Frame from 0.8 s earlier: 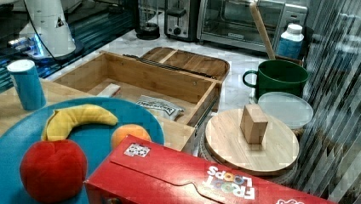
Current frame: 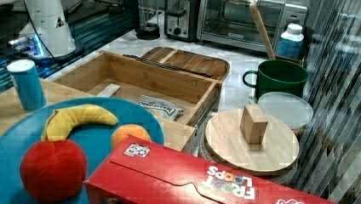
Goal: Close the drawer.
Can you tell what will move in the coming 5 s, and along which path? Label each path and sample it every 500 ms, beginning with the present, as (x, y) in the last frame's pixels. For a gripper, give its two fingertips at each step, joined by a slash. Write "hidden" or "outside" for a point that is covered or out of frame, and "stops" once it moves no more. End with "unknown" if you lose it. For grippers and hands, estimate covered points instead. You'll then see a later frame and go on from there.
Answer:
wooden drawer with black handle: (141, 94) (141, 94) (141, 94) (141, 94) (141, 94) (141, 94) (141, 94) (141, 94) (136, 97) (128, 104) (113, 118)
silver snack packet: (160, 108) (160, 108) (160, 108) (160, 108) (160, 108) (160, 108) (160, 108) (160, 108) (156, 111) (152, 115) hidden
small pale block: (107, 92) (107, 92) (107, 92) (107, 92) (107, 92) (107, 92) (107, 92) (107, 92) (102, 96) (98, 99) hidden
black robot gripper: outside outside outside outside outside (174, 68)/(176, 67) (174, 69)/(176, 68) (174, 69)/(177, 68) (170, 72)/(173, 71) (164, 78)/(166, 77) (153, 90)/(156, 88)

